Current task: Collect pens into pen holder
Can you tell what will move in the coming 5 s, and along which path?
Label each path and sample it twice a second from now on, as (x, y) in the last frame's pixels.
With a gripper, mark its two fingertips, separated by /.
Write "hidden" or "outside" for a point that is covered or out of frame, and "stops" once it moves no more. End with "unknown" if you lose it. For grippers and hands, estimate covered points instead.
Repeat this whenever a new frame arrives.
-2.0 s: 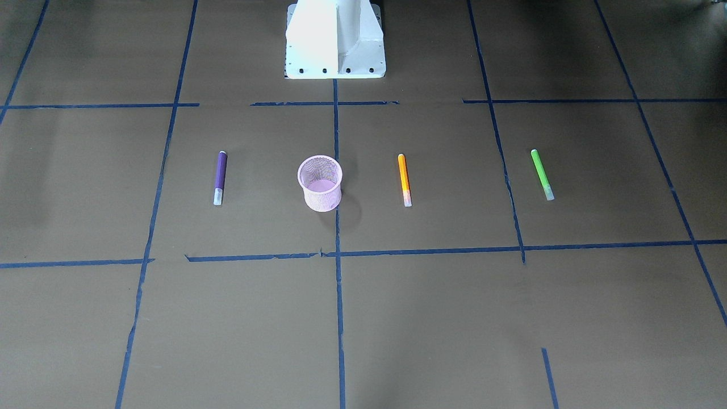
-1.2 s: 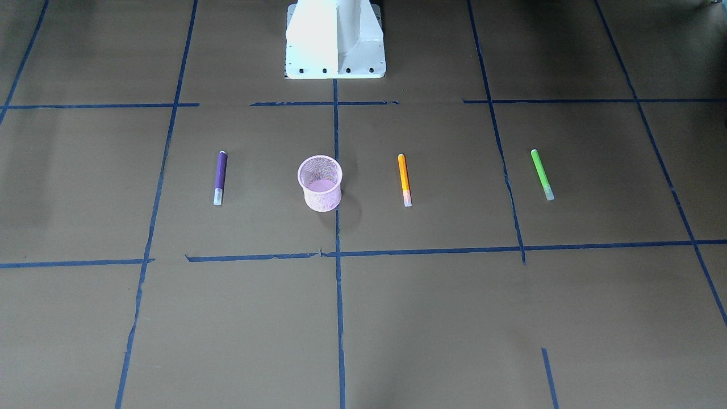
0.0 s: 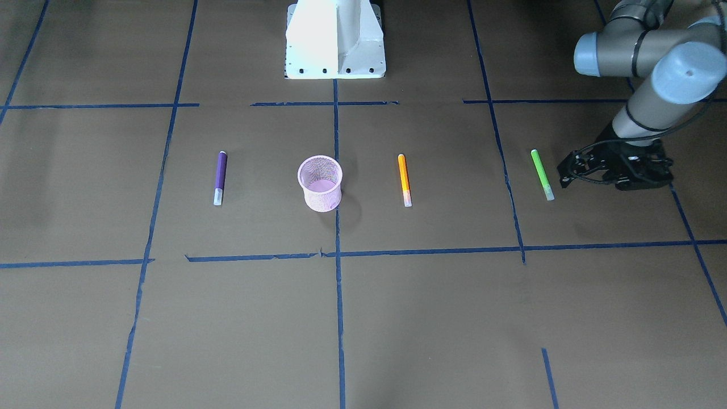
green pen: (542, 174) (542, 174) (542, 174) (542, 174) (542, 174) (542, 174) (520, 177) (487, 181) (444, 183) (379, 181) (314, 178)
robot's left gripper: (603, 181)/(564, 185) (576, 189)/(540, 193) (567, 187)/(532, 190) (558, 188)/(537, 190) (556, 188)/(538, 190) (550, 189)/(543, 190) (545, 189)/(539, 189) (517, 198)/(509, 197) (439, 195)/(431, 193) (357, 197)/(348, 195) (321, 195)/(312, 193)

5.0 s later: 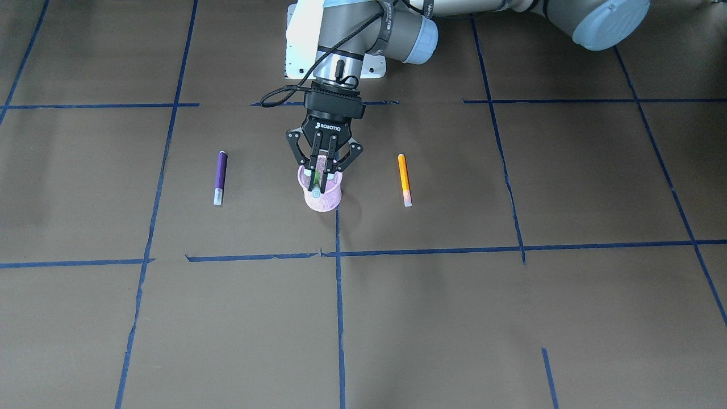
robot's left gripper: (321, 195)/(312, 193) (316, 186)/(308, 184) (330, 183)/(295, 176) (379, 163)/(333, 157) (455, 162)/(410, 153) (482, 162)/(437, 150) (483, 160)/(438, 147) stops

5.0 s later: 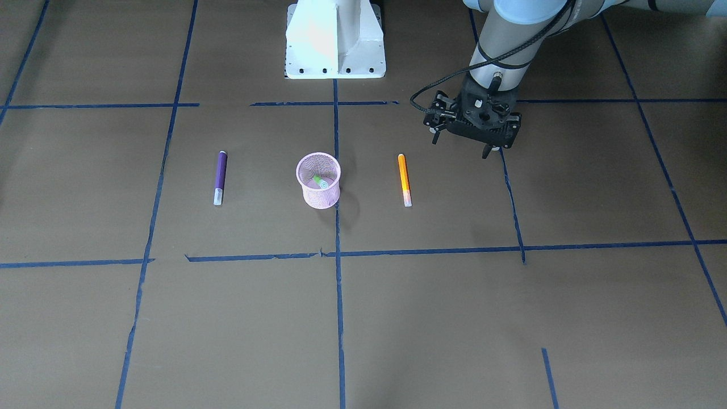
yellow pen: hidden hidden hidden (70, 231) (158, 218) (257, 199) (290, 182) (313, 171) (314, 174) stops
robot's left gripper: (481, 156)/(436, 143) (482, 156)/(437, 143) (482, 157)/(437, 145) (482, 158)/(437, 146) (487, 162)/(442, 151) (492, 169)/(447, 159) (494, 171)/(448, 160) (493, 171)/(448, 161) (493, 171)/(448, 161) (491, 171)/(446, 161) (473, 169)/(430, 166)
robot's right gripper: outside outside outside (95, 241)/(85, 246) (217, 227)/(207, 230) (291, 193)/(282, 195) (315, 175)/(306, 177) (319, 169)/(311, 170) (327, 169)/(306, 172) (335, 161)/(291, 170) (286, 174)/(238, 181)

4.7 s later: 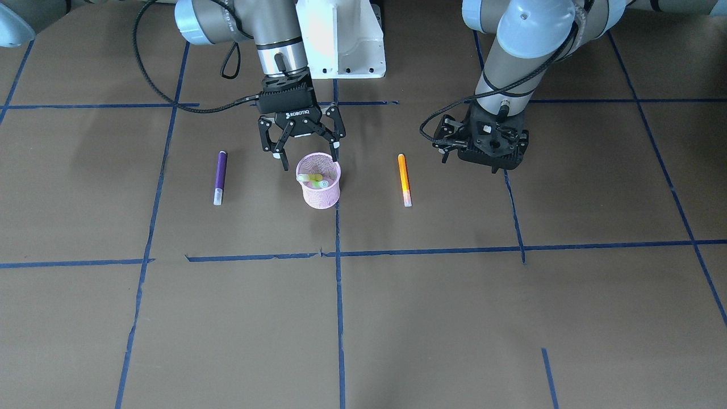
orange pen: (404, 180) (404, 180) (404, 180) (404, 180) (404, 180) (404, 180) (403, 180) (401, 180) (392, 181) (368, 181) (323, 177)
robot's left gripper: (487, 170)/(442, 162) (463, 174)/(420, 173) (435, 187)/(398, 187) (424, 191)/(395, 191) (421, 192)/(398, 192) (415, 193)/(403, 193) (413, 192)/(403, 192) (410, 191)/(403, 191) (400, 193)/(393, 193) (355, 192)/(346, 190) (331, 190)/(323, 189)
robot's right gripper: (326, 164)/(281, 173) (258, 179)/(208, 187) (173, 189)/(119, 202) (153, 191)/(99, 204) stops

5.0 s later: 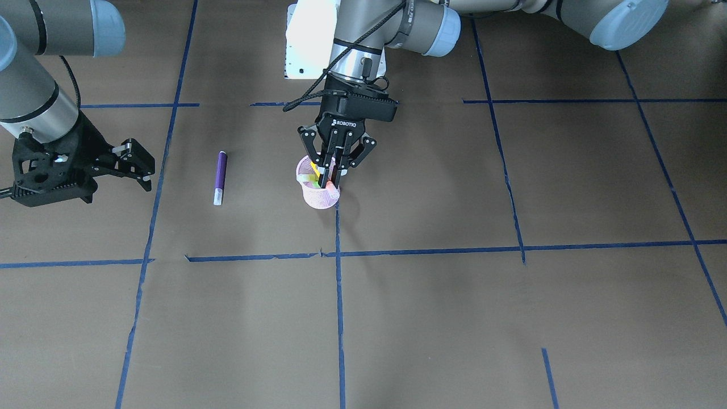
robot's left gripper: (331, 190)/(323, 189) (334, 186)/(326, 185) (331, 180)/(323, 179) (333, 179)/(322, 178) (348, 169)/(304, 163) (403, 179)/(358, 174) (448, 179)/(404, 169) (454, 177)/(410, 167) stops
robot's right gripper: (150, 190)/(95, 203) (149, 192)/(94, 204) (148, 192)/(94, 204) (149, 192)/(95, 204) (153, 191)/(99, 203) (185, 191)/(136, 197) (215, 191)/(171, 196) (227, 183)/(190, 187) (233, 182)/(201, 186) (229, 183)/(209, 186) (225, 184)/(217, 185)

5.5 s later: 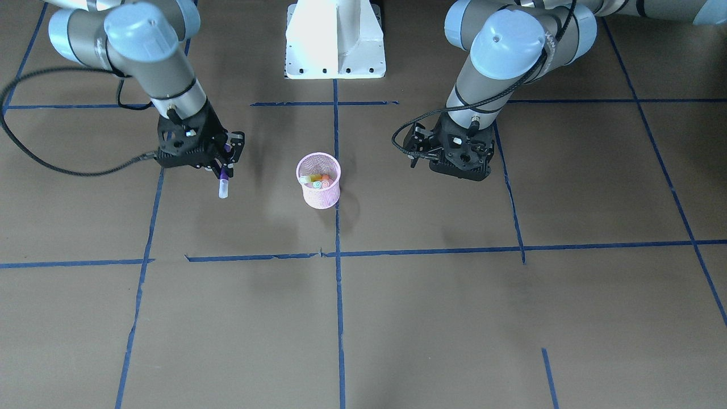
purple pen: (226, 169) (262, 165) (298, 161) (303, 167) (307, 171) (310, 174) (312, 177) stops
robot's left gripper: (457, 175)/(414, 166) (458, 178)/(415, 169) (458, 178)/(415, 169) (457, 178)/(415, 169) (457, 178)/(415, 169) (456, 176)/(414, 167) (459, 178)/(416, 169) (488, 185)/(443, 179) (583, 202)/(535, 193) (716, 182)/(668, 171) outside
robot's right gripper: (233, 175)/(225, 177) (266, 173)/(257, 174) (302, 166)/(293, 167) (308, 172)/(300, 172) (317, 174)/(305, 175) (336, 164)/(296, 165) (305, 172)/(258, 172) (207, 184)/(154, 190) (51, 192)/outside outside outside

